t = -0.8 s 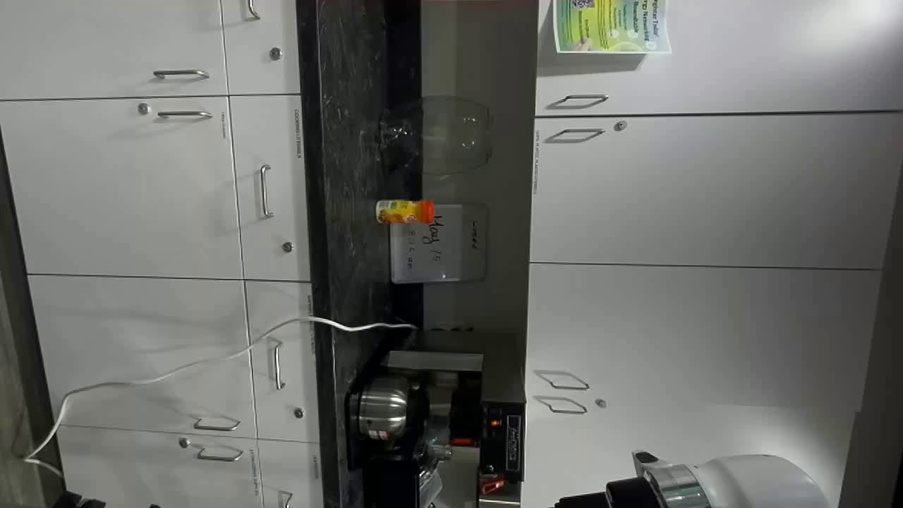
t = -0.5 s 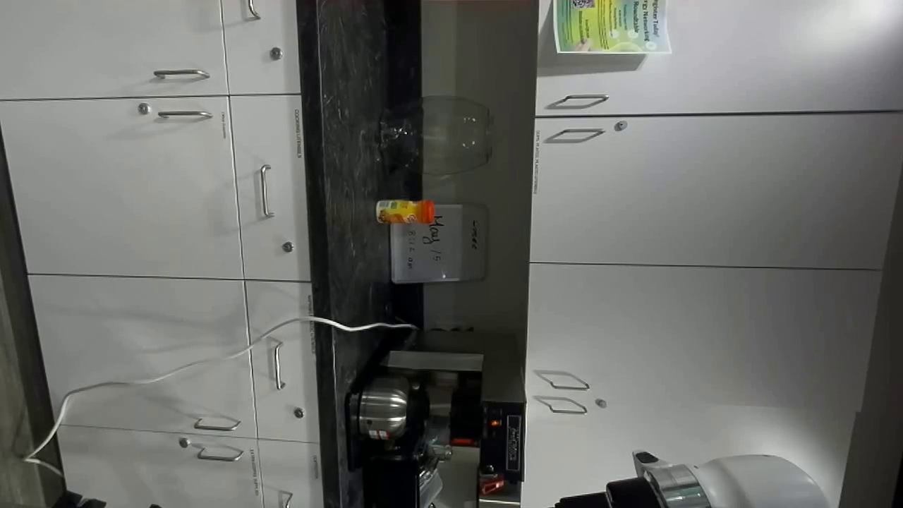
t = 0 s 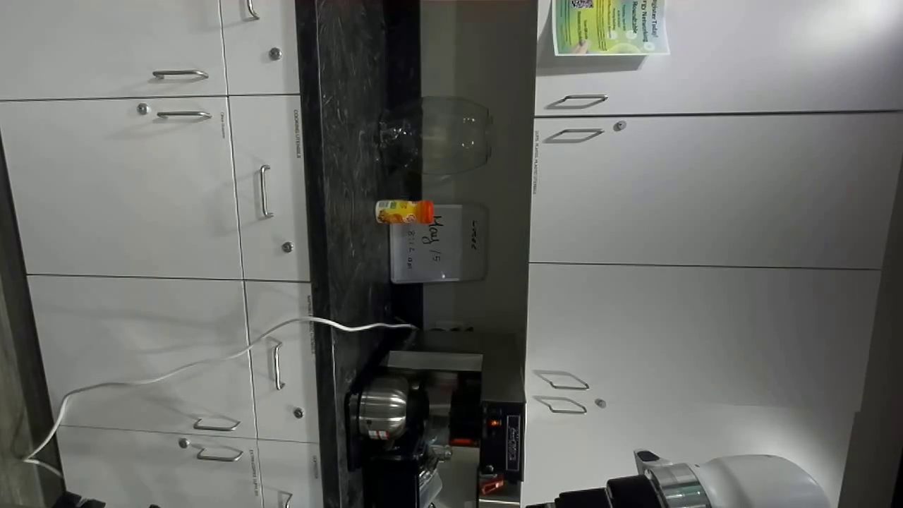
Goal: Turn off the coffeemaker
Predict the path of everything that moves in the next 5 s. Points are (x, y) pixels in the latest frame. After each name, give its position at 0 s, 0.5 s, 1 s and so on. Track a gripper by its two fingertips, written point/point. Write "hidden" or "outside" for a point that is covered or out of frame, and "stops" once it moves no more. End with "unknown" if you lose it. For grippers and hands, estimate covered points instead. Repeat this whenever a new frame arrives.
gripper: outside outside/(528, 494) (532, 505)/(531, 480) (529, 500)/(526, 478) (522, 492)/(519, 476) (521, 467)/(520, 462) (514, 463)/(514, 462) (511, 462)/(511, 461) (507, 456)/(507, 456) (498, 446)/(498, 446) (493, 436)/(493, 436)

